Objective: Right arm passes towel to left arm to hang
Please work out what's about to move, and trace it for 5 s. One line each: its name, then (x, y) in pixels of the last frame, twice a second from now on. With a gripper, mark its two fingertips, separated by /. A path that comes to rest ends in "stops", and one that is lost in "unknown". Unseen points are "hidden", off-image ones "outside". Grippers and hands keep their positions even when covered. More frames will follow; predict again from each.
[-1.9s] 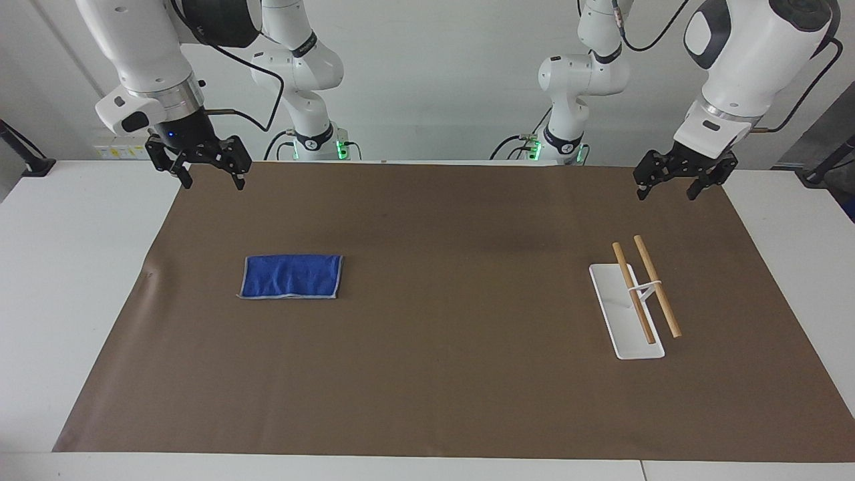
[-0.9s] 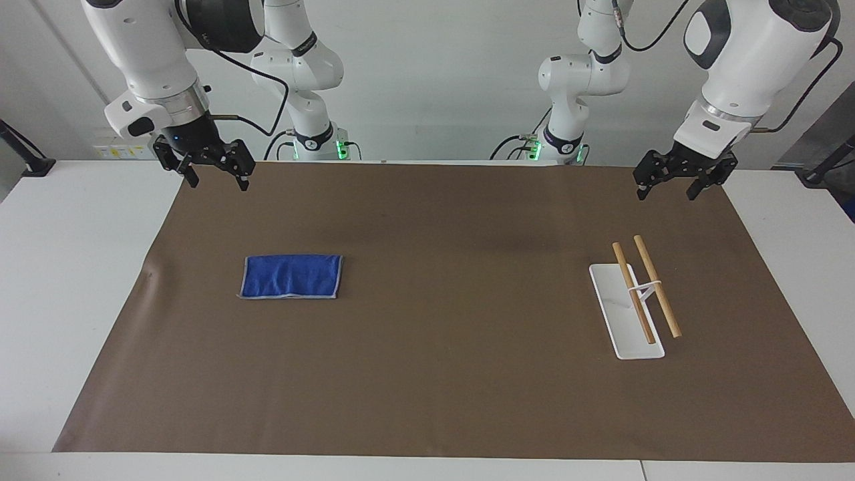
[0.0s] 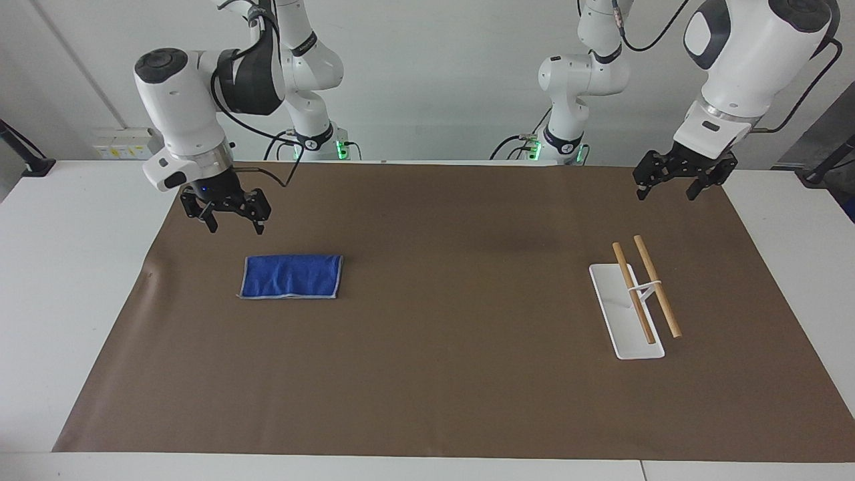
blue towel: (291, 277) (291, 277) (291, 277) (291, 277) (291, 277) (293, 277) (296, 280) (295, 284) (324, 271) (390, 259) (475, 248)
robot's left gripper: (644, 196)/(690, 195) (642, 196)/(688, 195) (642, 194)/(687, 194) (641, 194)/(687, 194) (641, 195)/(687, 194) (641, 195)/(686, 194) (641, 196)/(686, 194) (640, 197)/(685, 194) (639, 197)/(681, 193) (638, 224)/(661, 207) (642, 246)/(639, 222)
robot's right gripper: (216, 230)/(259, 231) (244, 265)/(282, 265) (256, 274)/(292, 272) (261, 276)/(296, 275) (268, 278)/(303, 274) (269, 280)/(294, 277) (281, 281)/(283, 281) (281, 271)/(283, 271) (315, 261)/(317, 261) (368, 251)/(369, 251) (462, 245)/(462, 245)

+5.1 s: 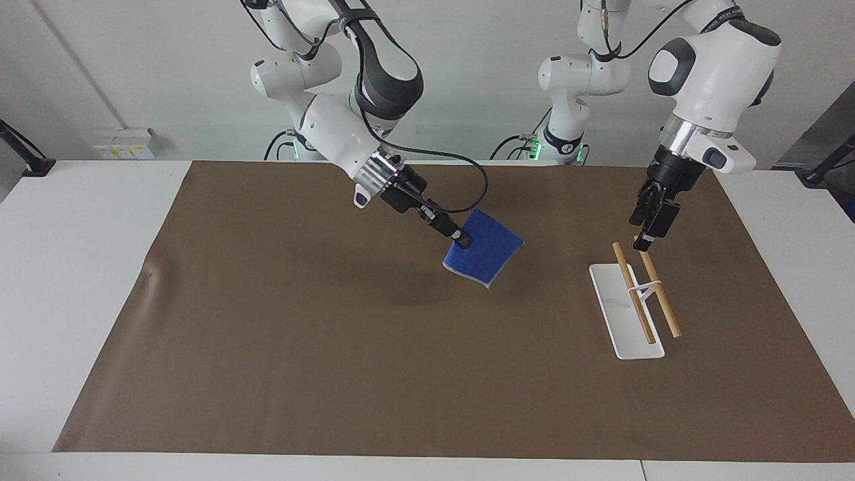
blue towel: (484, 247) (511, 240) (529, 239) (530, 244) (529, 244) (526, 243) (521, 244) (511, 255) (508, 258) (508, 252) (508, 249)
robot's left gripper: (641, 247)/(637, 224) (624, 260)/(609, 237) (605, 276)/(586, 252) (611, 276)/(587, 253) (619, 281)/(589, 257) (610, 280)/(577, 256) (593, 282)/(561, 257) (589, 284)/(561, 257) (595, 284)/(568, 256) (583, 281)/(554, 253) (568, 279)/(540, 252)
robot's right gripper: (466, 244)/(467, 245) (490, 237)/(490, 237) (506, 240)/(506, 241) (506, 242)/(506, 243) (507, 242)/(506, 243) (507, 244)/(506, 245) (511, 242)/(511, 243) (500, 249)/(499, 250) (488, 257)/(487, 258) (497, 251)/(497, 252) (500, 249)/(499, 250)

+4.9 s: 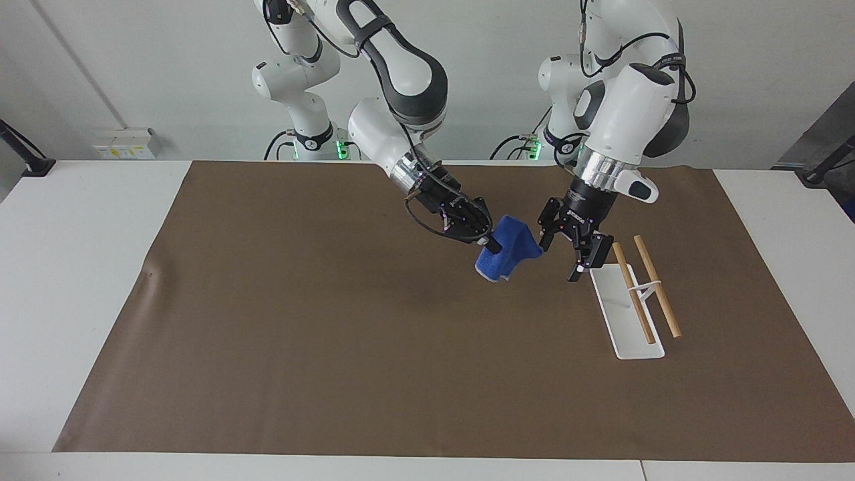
blue towel: (508, 249) (509, 252) (510, 251) (513, 249) (513, 250) (514, 250) (514, 249) (515, 249) (518, 254) (583, 286) (628, 291)
robot's left gripper: (573, 279)/(544, 252) (561, 276)/(537, 248) (559, 270)/(538, 240) (575, 272)/(547, 243) (574, 282)/(545, 255) (561, 278)/(536, 250) (545, 270)/(524, 241) (539, 265)/(535, 259) (544, 267)/(544, 266) (605, 286)/(605, 285) (660, 295)/(660, 295)
robot's right gripper: (500, 249)/(499, 250) (498, 250)/(497, 251) (501, 248)/(500, 249) (504, 246)/(504, 246) (504, 246)/(504, 246) (506, 245)/(505, 245) (507, 244)/(507, 244) (507, 244)/(507, 245) (495, 248)/(491, 253) (448, 268)/(455, 266) (393, 298)/(418, 289)

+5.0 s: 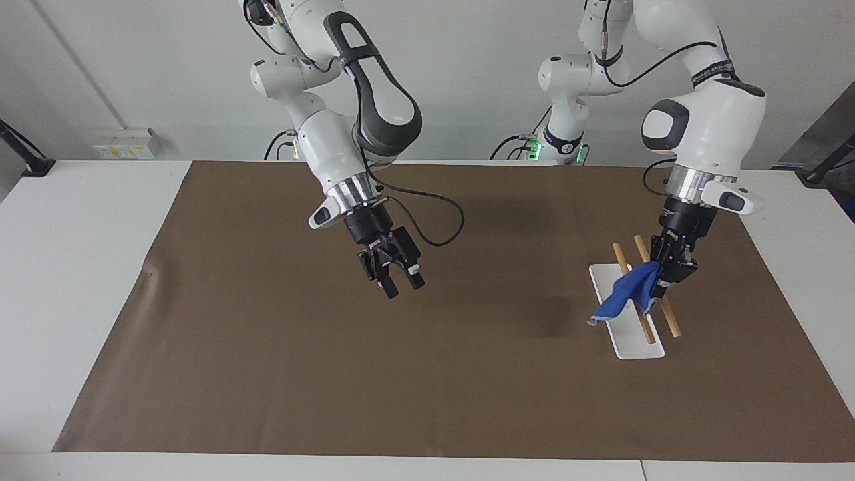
blue towel: (627, 291) (654, 292) (671, 293) (661, 294) (651, 297) (648, 301) stops
robot's left gripper: (658, 295)/(657, 294) (696, 297)/(696, 297) (737, 292)/(737, 292) (716, 293)/(716, 292) (699, 288)/(699, 287) (675, 289)/(675, 288) (682, 286)/(682, 286) (680, 287)/(680, 283) (708, 290)/(710, 271) (718, 269)/(736, 248) (693, 214)/(727, 204)
robot's right gripper: (395, 296)/(419, 288) (333, 319)/(371, 308) (266, 315)/(310, 306) (218, 255)/(266, 255) (163, 195)/(209, 202) (159, 171)/(205, 178) (164, 169)/(209, 176) (168, 169)/(213, 175) stops

